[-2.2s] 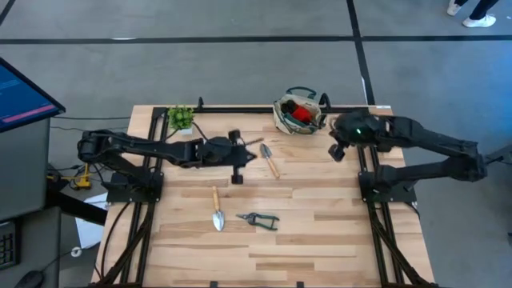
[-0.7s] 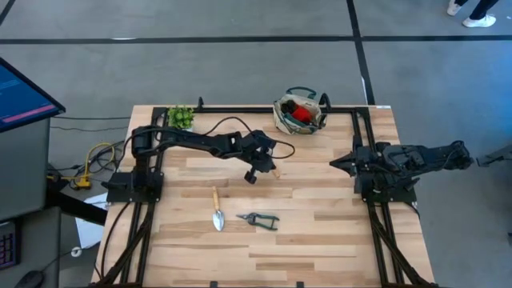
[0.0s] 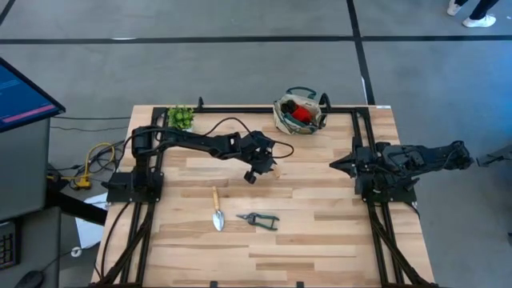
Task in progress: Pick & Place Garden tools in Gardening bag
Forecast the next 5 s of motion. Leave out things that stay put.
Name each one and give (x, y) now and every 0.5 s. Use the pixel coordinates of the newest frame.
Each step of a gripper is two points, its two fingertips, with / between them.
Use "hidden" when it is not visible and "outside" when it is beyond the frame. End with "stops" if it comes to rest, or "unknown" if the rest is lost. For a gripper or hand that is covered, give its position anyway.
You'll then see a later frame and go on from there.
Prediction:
narrow trowel with wooden handle: (270, 161) (270, 162) (271, 163) (272, 163) hidden hidden (270, 153) (273, 151) (277, 148) (281, 146) (285, 141)
robot's left gripper: (275, 165)/(273, 170) (274, 167)/(270, 174) (274, 166)/(272, 171) (274, 169)/(273, 174) (270, 177)/(269, 181) (271, 177)/(270, 180) (273, 162)/(273, 165) (281, 114)/(281, 117) (286, 130)/(285, 133) (287, 144)/(287, 147) (284, 135)/(285, 138)
robot's right gripper: (330, 165)/(330, 165) (328, 165)/(328, 165) (320, 169)/(320, 169) (320, 169)/(320, 169) (319, 169)/(319, 169) (319, 169)/(319, 169) (319, 169)/(319, 169) (319, 169)/(319, 169) (309, 162)/(309, 162) (295, 154)/(295, 154) (304, 147)/(304, 147)

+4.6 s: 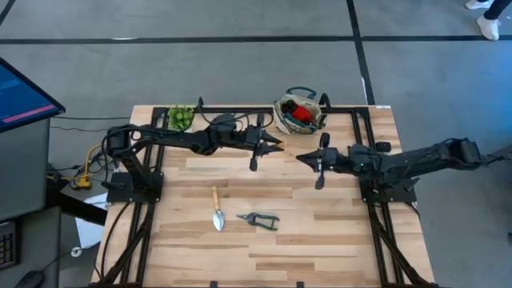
narrow trowel with wooden handle: (282, 146) (285, 140) (289, 134) (290, 133) (289, 131) (289, 130) (289, 132) (288, 132) (295, 126) (305, 115) (299, 101)
robot's left gripper: (284, 144)/(284, 147) (286, 134)/(286, 137) (295, 130)/(295, 133) (294, 129)/(295, 132) (294, 125)/(295, 128) (294, 124)/(295, 127) (294, 124)/(295, 129) (293, 121)/(296, 131) (285, 115)/(289, 130) (263, 125)/(264, 131) (256, 133)/(256, 133)
robot's right gripper: (296, 156)/(296, 156) (303, 146)/(303, 146) (288, 147)/(288, 146) (275, 152)/(278, 140) (276, 146)/(279, 136) (278, 139)/(278, 139) (279, 138)/(279, 138) (278, 139)/(278, 139) (282, 135)/(282, 135) (304, 117)/(304, 117) (304, 107)/(304, 107)

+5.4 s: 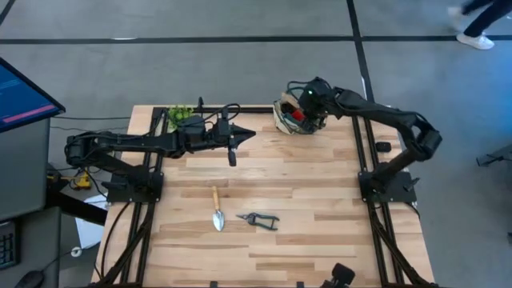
robot's left gripper: (256, 133)/(256, 133) (256, 133)/(256, 133) (256, 133)/(256, 133) (253, 133)/(253, 133) (224, 142)/(224, 142) (221, 145)/(221, 145) (221, 151)/(221, 151) (225, 186)/(225, 186) (221, 201)/(221, 201) (209, 215)/(209, 215) (218, 225)/(218, 225)
robot's right gripper: (305, 111)/(305, 111) (309, 116)/(309, 116) (307, 115)/(309, 111) (301, 107)/(301, 106) (297, 118)/(297, 118) (296, 146)/(296, 146) (298, 164)/(298, 164) (301, 179)/(301, 179) (301, 181)/(301, 181) (301, 181)/(301, 181) (299, 172)/(299, 172)

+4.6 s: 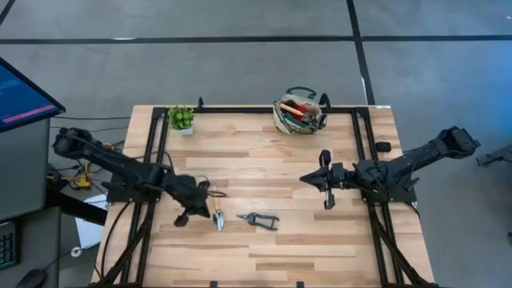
wide trowel with wooden handle: (217, 210) (220, 210) (229, 193) (235, 175) (235, 175) (235, 175) (235, 175) (235, 175) (234, 175) (231, 176) (229, 177)
robot's left gripper: (209, 217)/(209, 217) (219, 225)/(219, 225) (234, 207)/(234, 207) (242, 182)/(242, 182) (243, 183)/(243, 183) (232, 185)/(231, 188) (232, 182)/(229, 189) (234, 178)/(232, 184) (236, 180)/(234, 185) (236, 187)/(236, 188) (238, 182)/(238, 182)

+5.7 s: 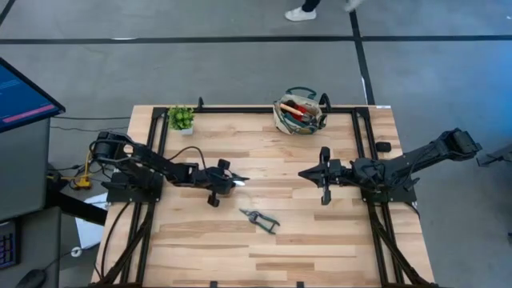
wide trowel with wooden handle: (226, 178) (226, 177) (225, 176) (225, 177) (225, 178) (225, 178) (226, 175) (228, 172) (235, 164) (246, 149) (254, 135)
robot's left gripper: (235, 184)/(234, 185) (234, 183)/(233, 187) (230, 181)/(229, 185) (229, 179)/(228, 183) (229, 176)/(229, 183) (230, 175)/(229, 180) (231, 175)/(231, 178) (232, 176)/(232, 176) (241, 167)/(241, 167) (249, 146)/(249, 146) (257, 132)/(257, 132)
robot's right gripper: (299, 173)/(299, 173) (298, 174)/(298, 174) (298, 175)/(298, 175) (298, 175)/(298, 175) (298, 175)/(298, 175) (298, 175)/(298, 175) (298, 175)/(298, 175) (298, 175)/(298, 175) (298, 176)/(298, 176) (297, 174)/(297, 174) (296, 156)/(296, 156)

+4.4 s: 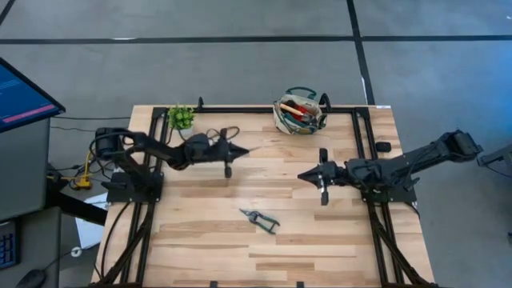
wide trowel with wooden handle: (244, 152) (252, 138) (259, 134) (266, 138) (267, 141) (269, 144) (271, 146) (271, 146) (273, 136) (282, 118) (282, 106)
robot's left gripper: (249, 152)/(249, 152) (256, 135)/(256, 135) (266, 134)/(266, 134) (275, 139)/(275, 139) (273, 142)/(273, 142) (274, 145)/(274, 145) (276, 148)/(276, 148) (276, 147)/(276, 147) (275, 138)/(274, 141) (273, 131)/(272, 136) (261, 133)/(260, 137)
robot's right gripper: (298, 176)/(298, 176) (296, 159)/(296, 159) (298, 149)/(298, 149) (286, 141)/(286, 141) (283, 146)/(284, 139) (283, 148)/(283, 136) (282, 146)/(282, 142) (283, 144)/(283, 143) (283, 135)/(283, 135) (284, 114)/(284, 114) (281, 100)/(281, 100)

